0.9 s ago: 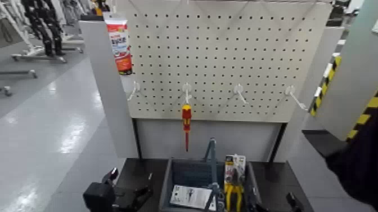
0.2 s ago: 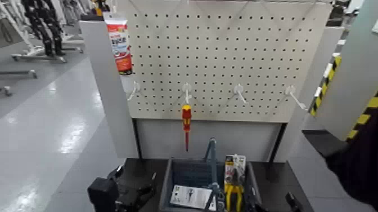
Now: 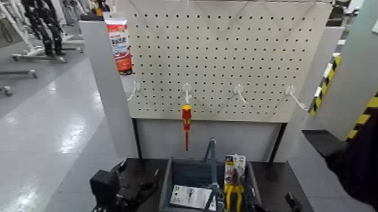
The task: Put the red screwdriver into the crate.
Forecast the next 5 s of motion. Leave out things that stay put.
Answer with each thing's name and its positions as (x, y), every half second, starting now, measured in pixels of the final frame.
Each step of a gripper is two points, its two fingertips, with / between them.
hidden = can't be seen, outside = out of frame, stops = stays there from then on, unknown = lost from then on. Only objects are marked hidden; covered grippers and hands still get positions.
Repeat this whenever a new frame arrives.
robot's left gripper: (127, 166)/(159, 174) (137, 151)/(165, 162) (153, 139)/(178, 153) (166, 126)/(191, 141) (168, 120)/(192, 136) (169, 116)/(191, 130) (175, 113)/(196, 127) (184, 115)/(199, 125) (189, 117)/(194, 120) stops

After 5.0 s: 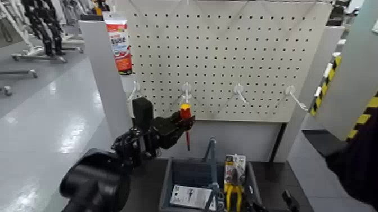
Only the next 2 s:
red and yellow screwdriver: (186, 122) (188, 127) (181, 141) (188, 162) (195, 183)
robot's left gripper: (188, 116)/(193, 119) (189, 120)/(195, 123) (184, 138)/(189, 141) (187, 157)/(192, 159) (186, 169)/(201, 171)

